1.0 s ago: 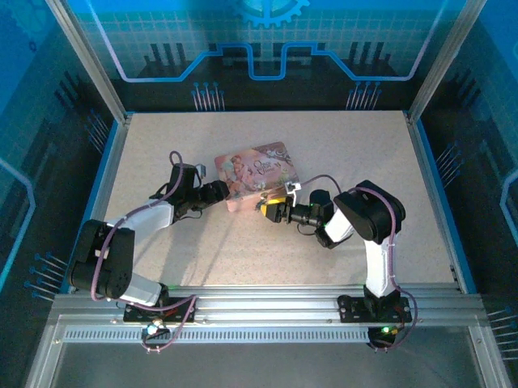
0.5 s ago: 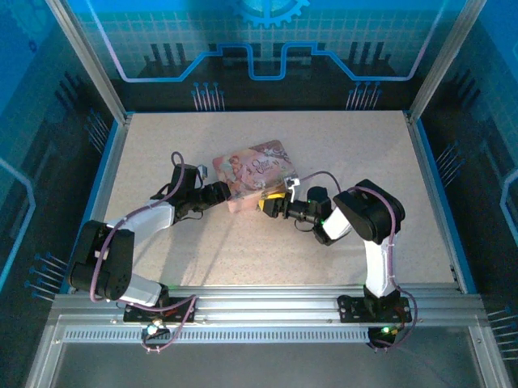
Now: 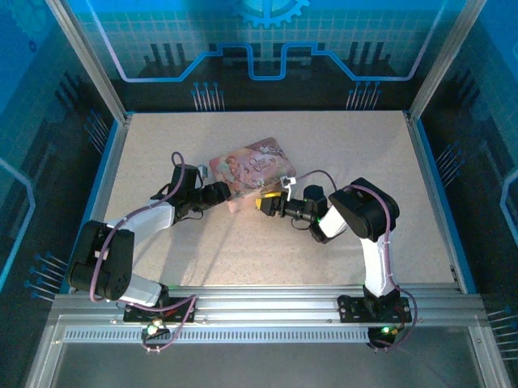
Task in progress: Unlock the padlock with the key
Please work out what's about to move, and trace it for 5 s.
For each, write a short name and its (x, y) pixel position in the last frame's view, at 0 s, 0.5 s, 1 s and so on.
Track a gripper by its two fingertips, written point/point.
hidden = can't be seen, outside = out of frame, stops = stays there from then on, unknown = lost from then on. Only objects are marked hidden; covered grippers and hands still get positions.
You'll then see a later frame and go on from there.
small blue padlock: (260, 203) (259, 204) (258, 206) (257, 206) (261, 205) (262, 205) (265, 201) (272, 197) (280, 204) (294, 234) (300, 254)
small silver key with ring: (260, 205) (261, 203) (262, 202) (261, 201) (265, 201) (267, 200) (270, 197) (279, 193) (284, 197) (294, 226) (298, 245)
robot's left gripper: (214, 199)/(228, 193) (214, 199)/(228, 192) (214, 199)/(228, 192) (214, 199)/(227, 192) (215, 204)/(229, 198) (216, 206)/(230, 199) (216, 206)/(230, 199) (212, 210)/(229, 203) (195, 196)/(217, 189) (184, 201)/(208, 194) (183, 203)/(207, 195)
robot's right gripper: (257, 200)/(264, 197) (258, 201)/(263, 199) (260, 201)/(262, 201) (261, 200)/(261, 200) (266, 200)/(266, 200) (267, 199)/(267, 199) (269, 197)/(269, 197) (279, 192)/(279, 193) (286, 194)/(286, 194) (296, 225)/(296, 225) (301, 245)/(301, 245)

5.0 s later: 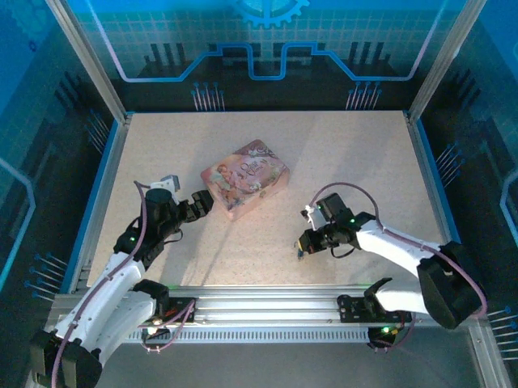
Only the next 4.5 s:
robot's left gripper: (183, 203)/(207, 195) (183, 203)/(207, 195) (183, 203)/(207, 195) (173, 199)/(197, 190) (152, 206)/(179, 195) (146, 204)/(175, 196) (150, 199)/(179, 193) (153, 195)/(181, 190) (160, 185)/(188, 182) (166, 182)/(193, 180)
robot's right gripper: (301, 245)/(301, 245) (295, 243)/(297, 243) (294, 236)/(301, 235) (316, 202)/(331, 199) (338, 191)/(365, 191) (337, 186)/(364, 183) (333, 182)/(359, 177) stops

